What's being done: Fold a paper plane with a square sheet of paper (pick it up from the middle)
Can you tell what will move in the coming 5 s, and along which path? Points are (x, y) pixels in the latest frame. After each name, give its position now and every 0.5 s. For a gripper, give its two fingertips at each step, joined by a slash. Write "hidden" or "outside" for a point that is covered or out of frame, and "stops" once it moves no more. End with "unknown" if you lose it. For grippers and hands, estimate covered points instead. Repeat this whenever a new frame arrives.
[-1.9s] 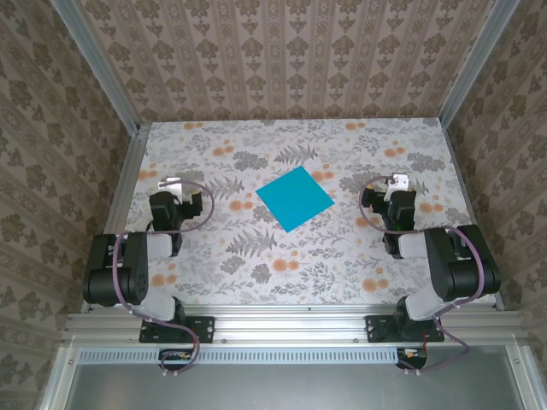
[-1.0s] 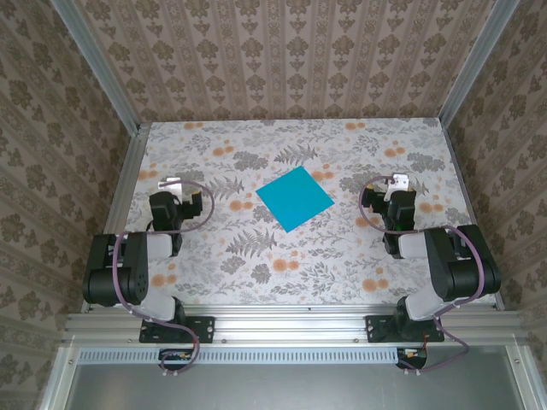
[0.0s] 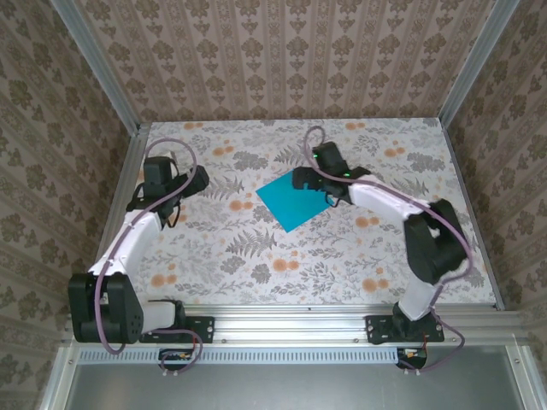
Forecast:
teal paper sheet: (295, 198) (292, 201) (284, 220) (278, 236) (278, 236) (277, 231) (275, 224) (274, 216) (277, 216) (281, 218) (283, 218)
robot's left gripper: (173, 185)/(200, 174) (187, 197)/(214, 185) (189, 207)/(215, 194) (183, 217)/(208, 203) (179, 223)/(204, 207) (179, 224)/(204, 208) (180, 225)/(204, 209) (194, 223)/(215, 209) (237, 223)/(249, 216) (270, 210)/(272, 209) (272, 213)/(273, 213)
robot's right gripper: (299, 177)/(326, 178) (281, 202)/(307, 198) (268, 232)/(294, 227) (261, 228)/(289, 217) (264, 237)/(291, 226) (266, 241)/(290, 230) (270, 238)/(283, 232) (264, 213)/(271, 214) (279, 214)/(286, 217) (282, 216)/(289, 218) (281, 216)/(291, 220)

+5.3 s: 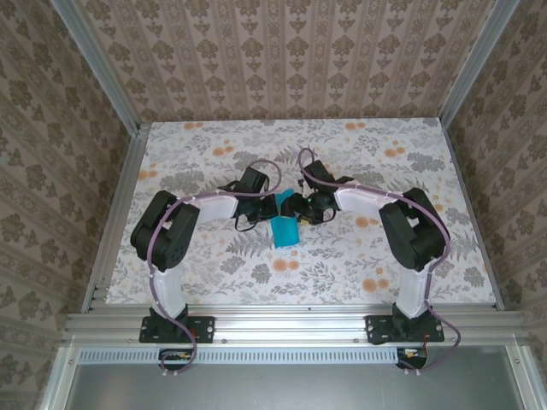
robot's left gripper: (274, 214)/(274, 214) (275, 214)/(275, 214) (274, 213)/(277, 212) (264, 205)/(270, 203) (262, 208)/(268, 205) (262, 208)/(268, 205) (264, 208)/(269, 206) (273, 210)/(276, 208) (276, 213)/(279, 212) (278, 218)/(279, 217) (276, 218)/(277, 218)
robot's right gripper: (283, 215)/(298, 220) (287, 208)/(303, 209) stops

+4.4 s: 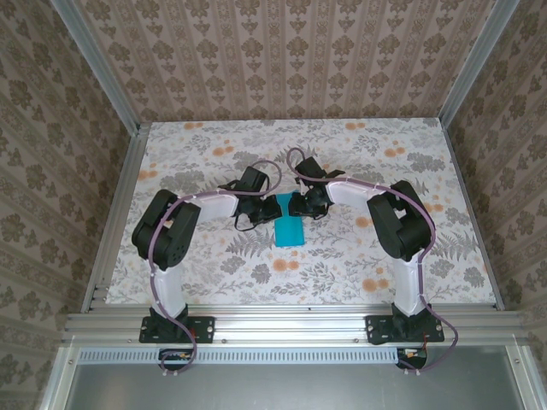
robot's right gripper: (294, 213)/(302, 214) (291, 212)/(302, 213) (295, 205)/(303, 206) (292, 215)/(296, 216) (296, 219)/(300, 220) (297, 227)/(300, 228) (295, 238)/(297, 239) (300, 244)/(303, 245) (290, 203)/(292, 204) (299, 203)/(301, 205) (299, 196)/(301, 198)

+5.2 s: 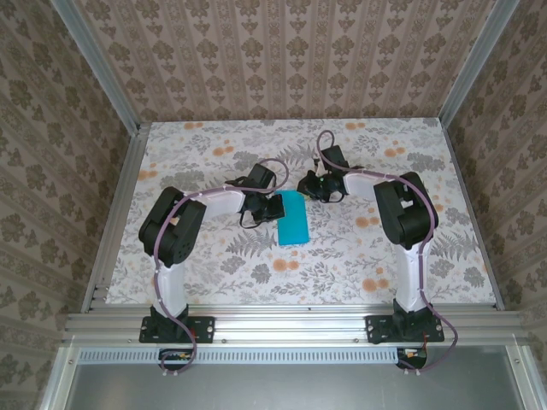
teal paper sheet: (291, 218) (287, 221) (284, 225) (279, 228) (271, 233) stops
robot's left gripper: (280, 217)/(280, 217) (280, 217)/(280, 217) (276, 220)/(276, 220) (269, 220)/(272, 220) (270, 203)/(272, 202) (275, 210)/(276, 209) stops
robot's right gripper: (298, 191)/(300, 192) (301, 190)/(303, 191) (292, 207)/(296, 209) (281, 224)/(285, 225) (276, 224)/(280, 224) (278, 220)/(280, 221) (278, 224)/(280, 224) (280, 226)/(281, 226) (285, 236)/(286, 236) (282, 232)/(284, 232) (277, 230)/(278, 231)

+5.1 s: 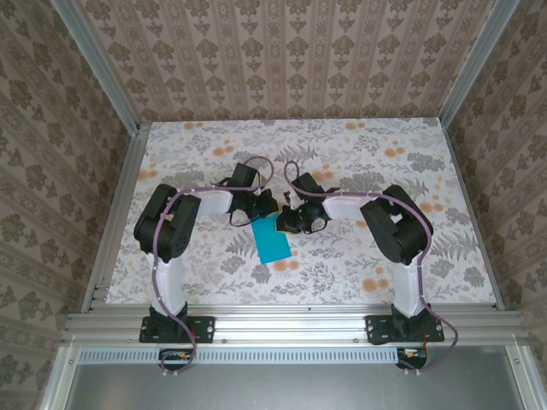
robot's left gripper: (276, 211)/(276, 211) (276, 211)/(276, 211) (276, 210)/(277, 209) (249, 186)/(261, 179) (226, 221)/(239, 211) (239, 239)/(252, 229) (247, 252)/(262, 241) (248, 251)/(264, 240) (252, 248)/(267, 237) stops
robot's right gripper: (277, 231)/(278, 231) (284, 244)/(285, 244) (293, 260)/(295, 260) (274, 211)/(280, 211) (266, 215)/(273, 214) (268, 212)/(276, 213) (271, 206)/(278, 209) stops

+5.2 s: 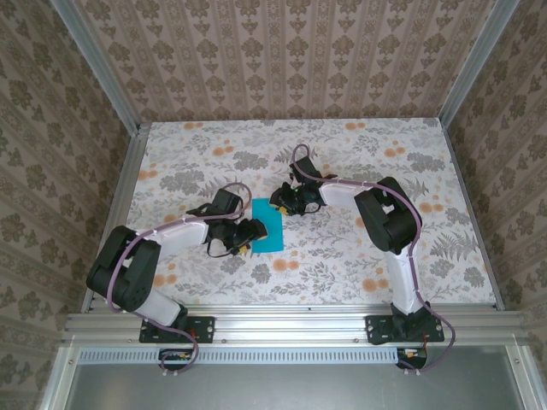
robot's left gripper: (249, 246)/(264, 236) (251, 246)/(264, 239) (253, 245)/(263, 239) (251, 246)/(261, 240) (252, 244)/(262, 238) (252, 246)/(262, 240) (256, 244)/(257, 244) (255, 239)/(256, 239) (259, 235)/(262, 234) (265, 228)/(271, 224) (266, 227)/(275, 221)
robot's right gripper: (272, 205)/(278, 209) (272, 205)/(278, 209) (273, 205)/(278, 209) (273, 205)/(278, 209) (273, 205)/(278, 209) (273, 205)/(278, 209) (272, 205)/(278, 209) (273, 208)/(276, 209) (274, 217)/(278, 218) stops

